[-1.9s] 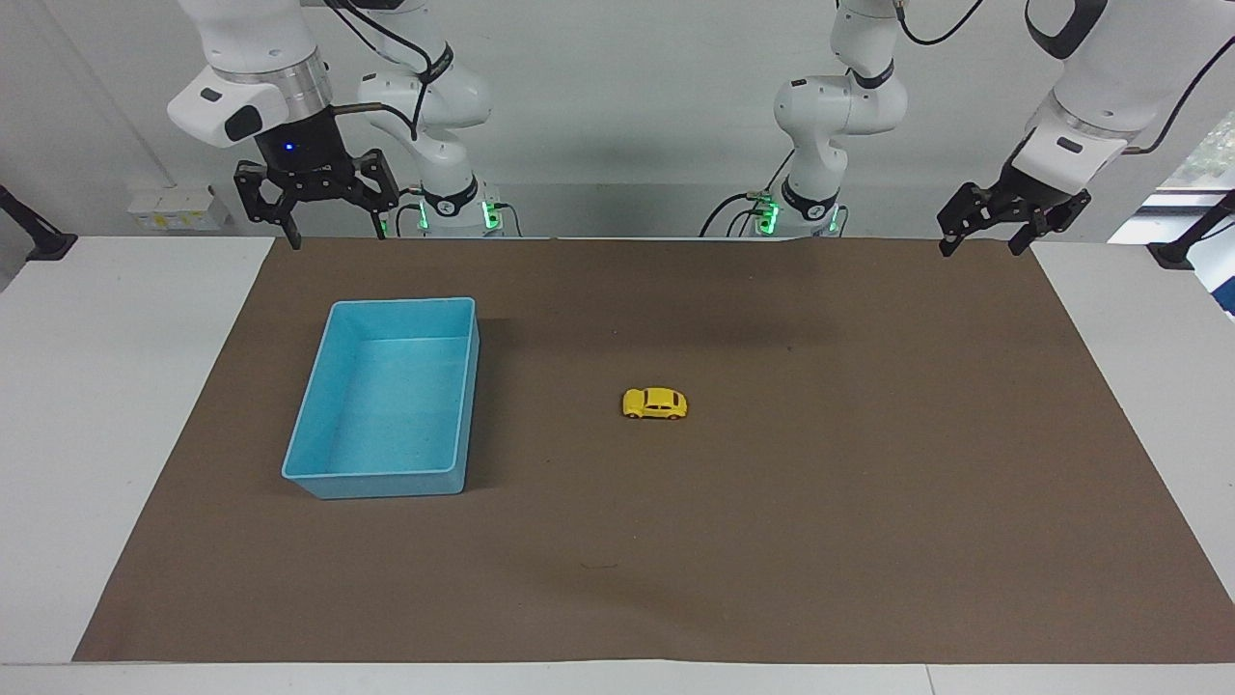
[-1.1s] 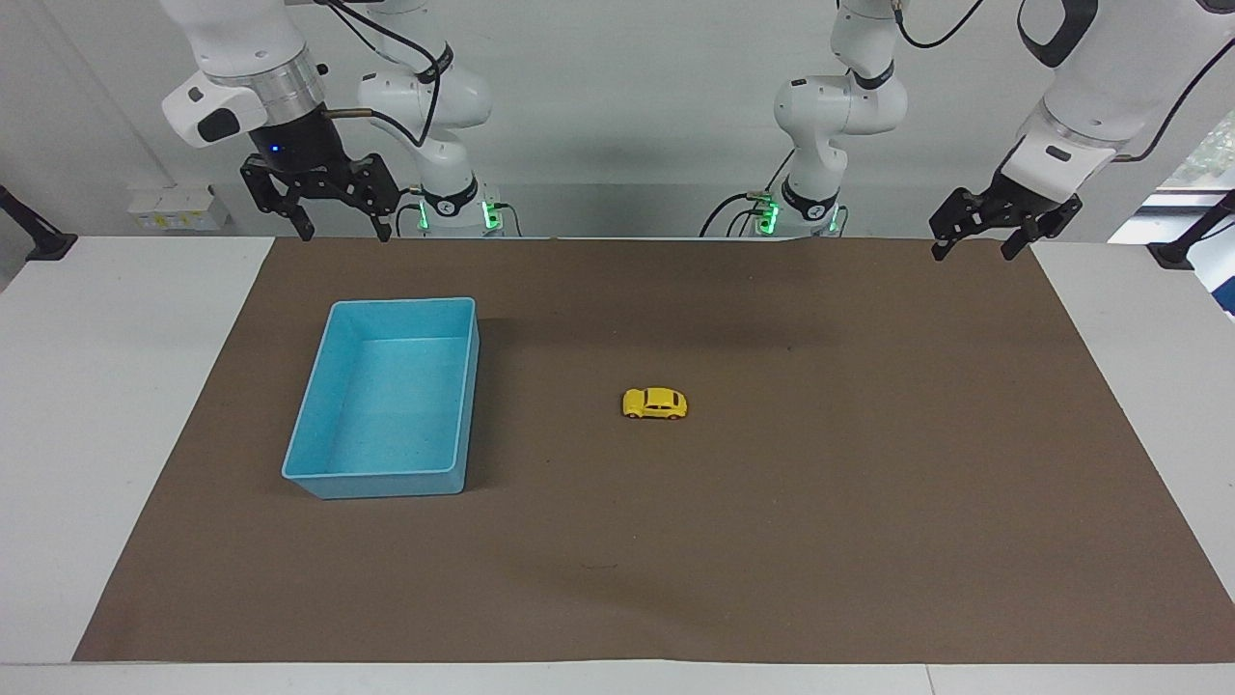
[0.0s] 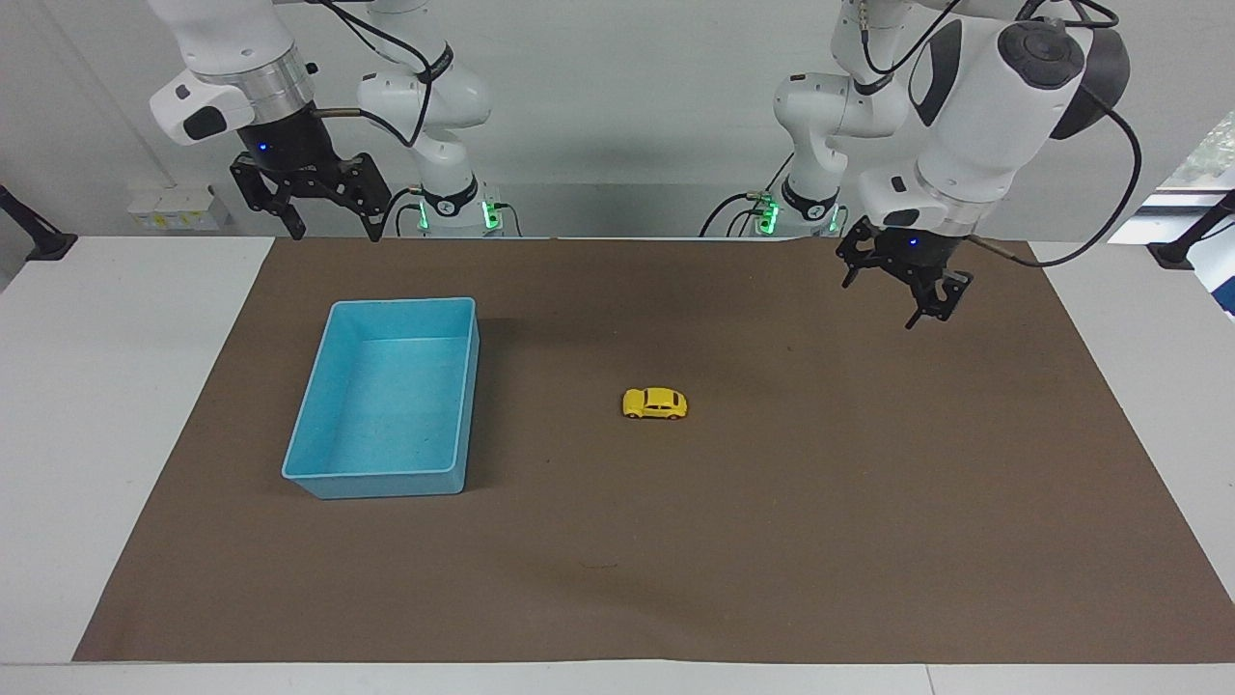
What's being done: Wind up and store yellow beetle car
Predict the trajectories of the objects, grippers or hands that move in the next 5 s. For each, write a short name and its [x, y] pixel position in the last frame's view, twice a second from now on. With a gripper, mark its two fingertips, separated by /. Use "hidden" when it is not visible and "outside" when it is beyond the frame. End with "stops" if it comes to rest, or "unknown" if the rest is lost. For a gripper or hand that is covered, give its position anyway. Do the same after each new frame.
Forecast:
yellow beetle toy car: [654, 404] [654, 404] [654, 404] [654, 404] [654, 404] [654, 404] [653, 399] [652, 398] [662, 398] [694, 398] [714, 398]
robot's left gripper: [851, 285]/[910, 322] [791, 329]/[828, 377] [708, 375]/[728, 423] [662, 370]/[672, 415] [649, 376]/[655, 419] [651, 376]/[659, 416] [654, 385]/[659, 408] [655, 387]/[659, 408] [663, 387]/[666, 407] [697, 387]/[700, 407] [718, 388]/[722, 409]

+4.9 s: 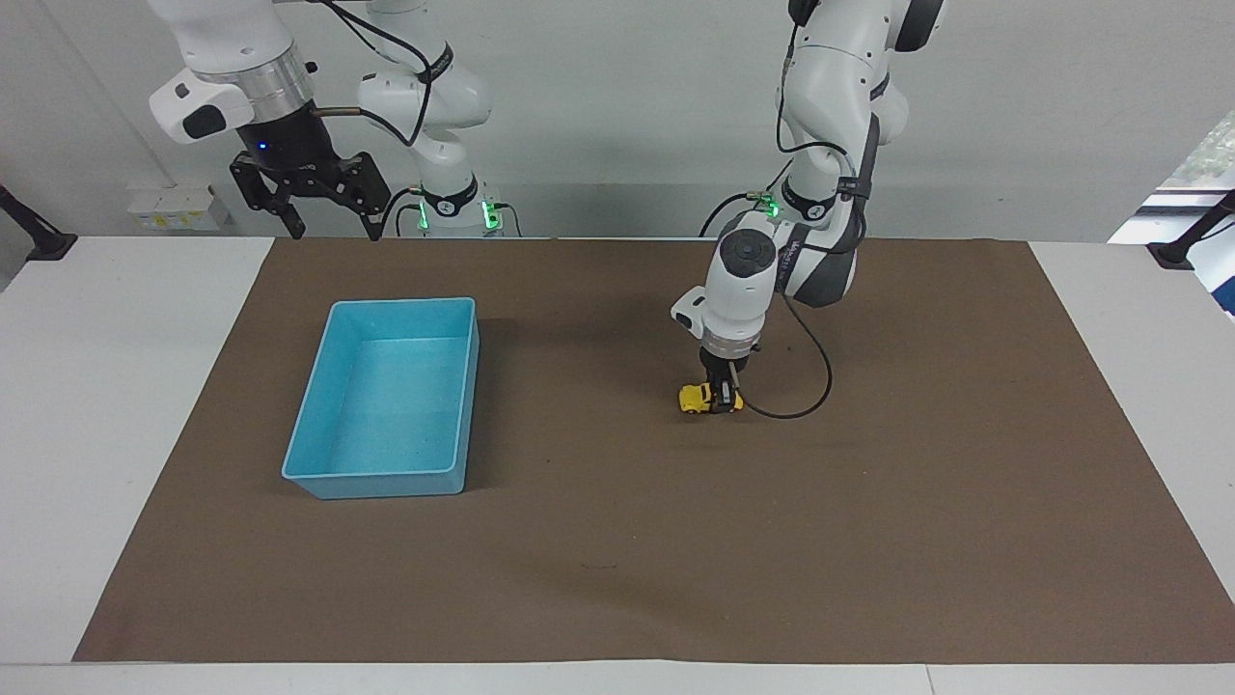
yellow beetle toy car: [710, 398] [734, 401] [752, 405] [710, 404] [553, 392] [515, 387] stops
robot's left gripper: [715, 388]/[718, 408] [739, 391]/[743, 412] [761, 394]/[764, 415] [770, 370]/[778, 416] [838, 361]/[879, 403] [931, 352]/[998, 364] [961, 296]/[1031, 295] [963, 279]/[1033, 279] stops
robot's right gripper: [302, 233]/[374, 236] [302, 233]/[374, 236] [302, 233]/[374, 236] [302, 233]/[374, 236] [302, 233]/[374, 236] [278, 229]/[348, 234] [287, 230]/[359, 232] [304, 238]/[374, 210] [353, 242]/[392, 197] [415, 307]/[430, 259] [460, 356]/[466, 308]

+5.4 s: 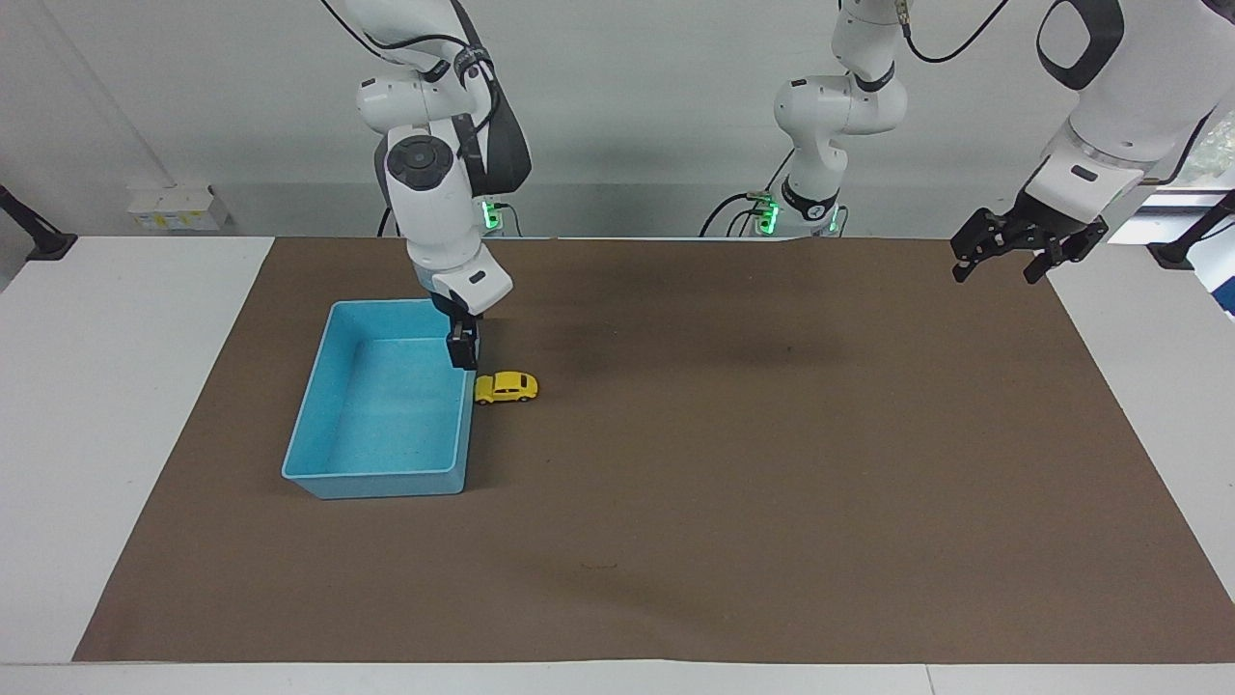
yellow beetle toy car: [506, 388] [506, 388] [506, 388] [517, 387] [534, 383] [483, 370] [421, 361] [380, 370] [392, 384] [400, 393] [401, 397]
robot's right gripper: [470, 367]/[476, 321] [497, 384]/[501, 342] [510, 401]/[511, 368] [509, 398]/[510, 378] [537, 391]/[538, 371] [500, 364]/[503, 342] [420, 372]/[424, 348] [380, 377]/[383, 355] [396, 393]/[399, 372] [400, 399]/[403, 378] [396, 408]/[402, 364]

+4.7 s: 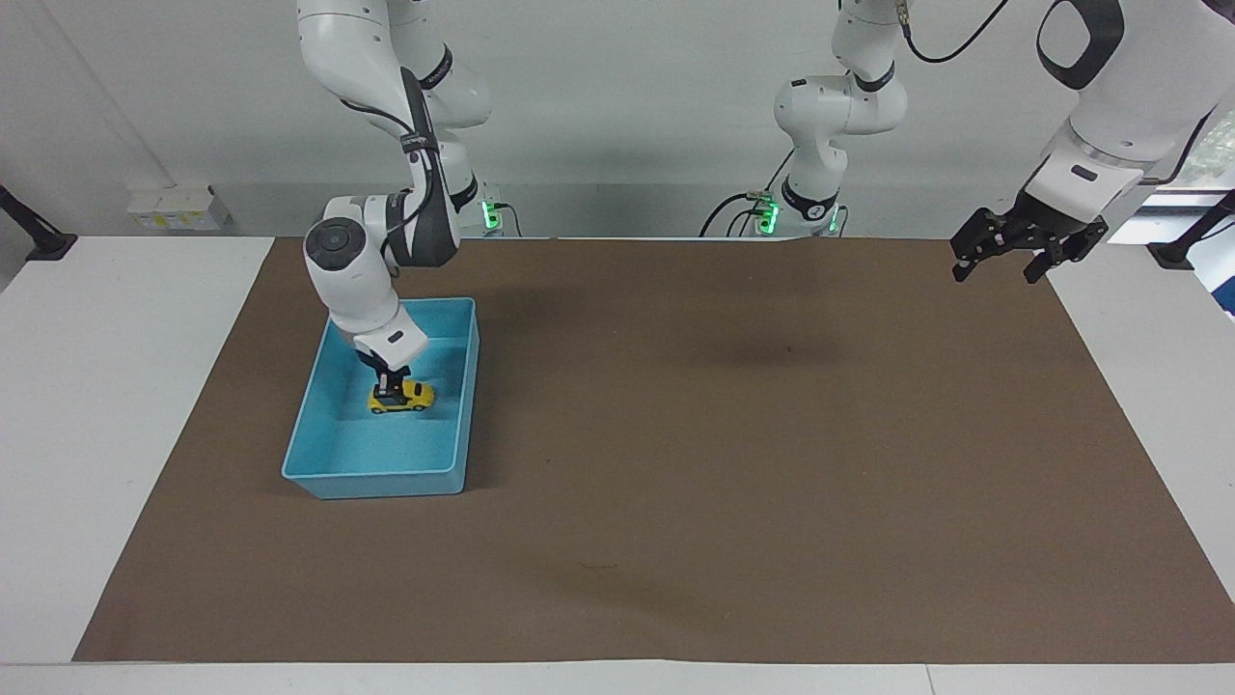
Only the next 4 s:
robot's right gripper: [400, 401]/[403, 376] [392, 403]/[402, 357] [382, 375]/[409, 326] [367, 339]/[423, 302] [356, 302]/[425, 282] [325, 287]/[396, 278] [287, 268]/[360, 265] [291, 258]/[364, 255] [270, 241]/[346, 242]

